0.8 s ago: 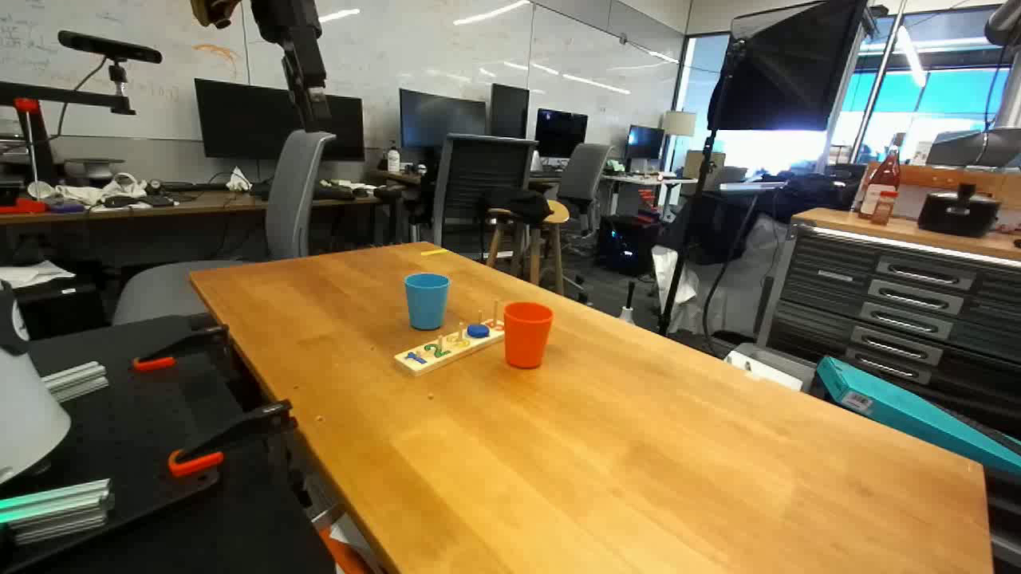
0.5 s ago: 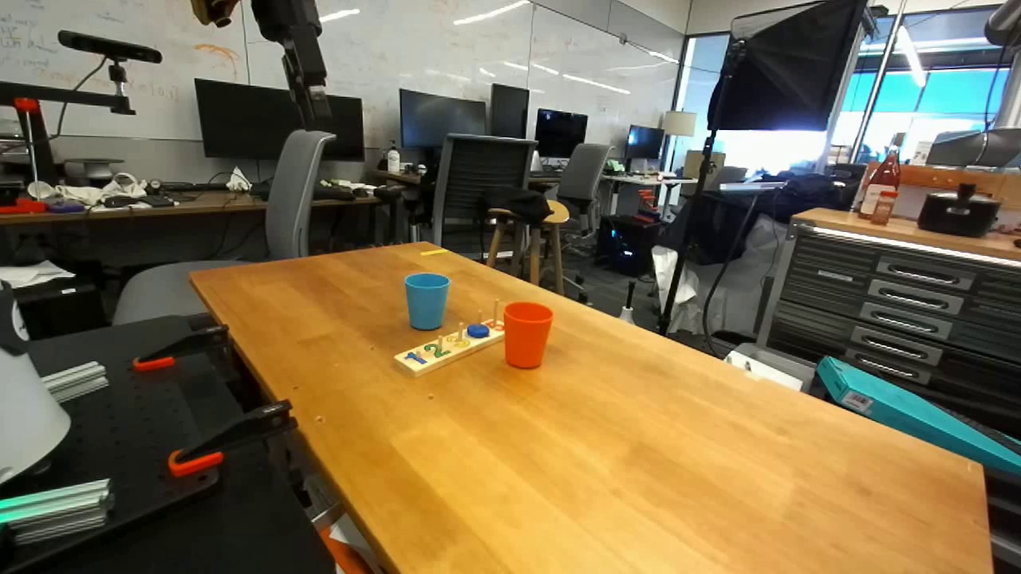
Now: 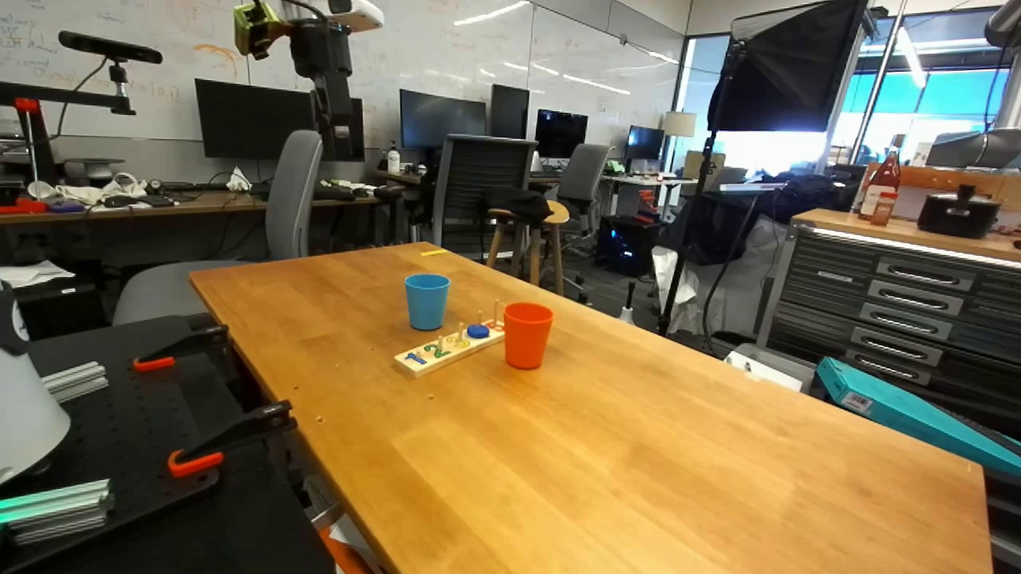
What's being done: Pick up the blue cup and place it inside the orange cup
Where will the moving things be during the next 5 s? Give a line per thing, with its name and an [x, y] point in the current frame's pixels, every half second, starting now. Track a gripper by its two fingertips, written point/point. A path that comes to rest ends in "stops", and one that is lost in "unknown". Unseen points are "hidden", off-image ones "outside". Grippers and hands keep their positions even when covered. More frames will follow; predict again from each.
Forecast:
blue cup: [426, 301] [426, 301] [426, 301] [426, 301] [426, 301] [426, 301] [427, 300] [438, 292] [448, 283] [465, 265] [511, 234]
gripper: [345, 155]/[334, 159] [379, 196]/[367, 192] [403, 221]/[390, 212] [432, 241]/[417, 234] [417, 260]/[403, 252] [421, 278]/[408, 269] [417, 294]/[406, 284] [416, 300]/[412, 295] [429, 296]/[429, 295] [462, 260]/[462, 260] [512, 226]/[512, 226]

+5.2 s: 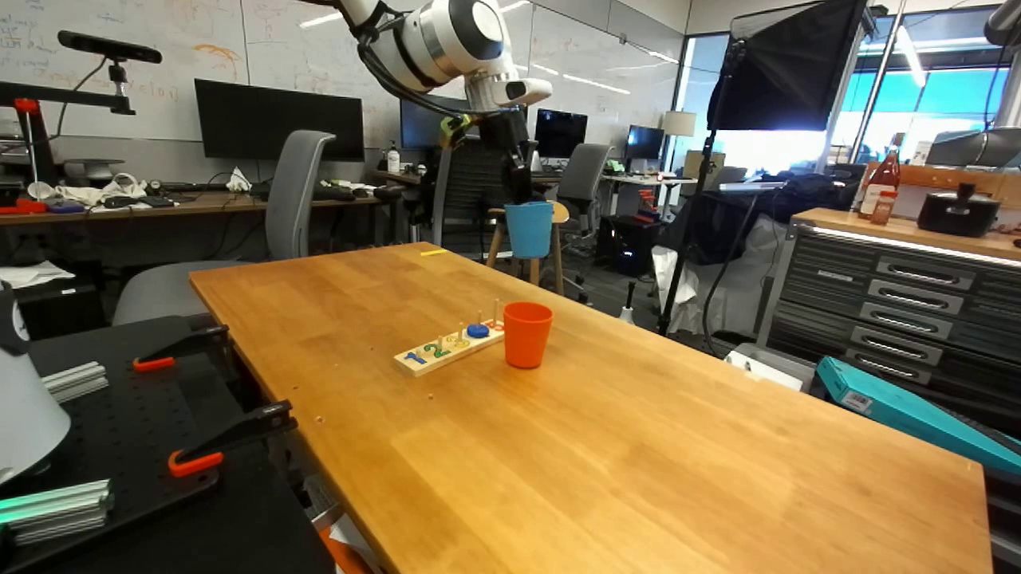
blue cup: [530, 230] [539, 245] [527, 262] [520, 267] [515, 269] [506, 269] [499, 270] [509, 290] [519, 309] [524, 319] [523, 319]
gripper: [529, 226]/[529, 226] [540, 243]/[539, 243] [527, 262]/[527, 262] [521, 265]/[520, 266] [516, 267]/[516, 267] [502, 269]/[502, 269] [502, 263]/[502, 263] [525, 256]/[524, 256] [530, 261]/[529, 261] [528, 261]/[527, 260] [479, 219]/[474, 220]

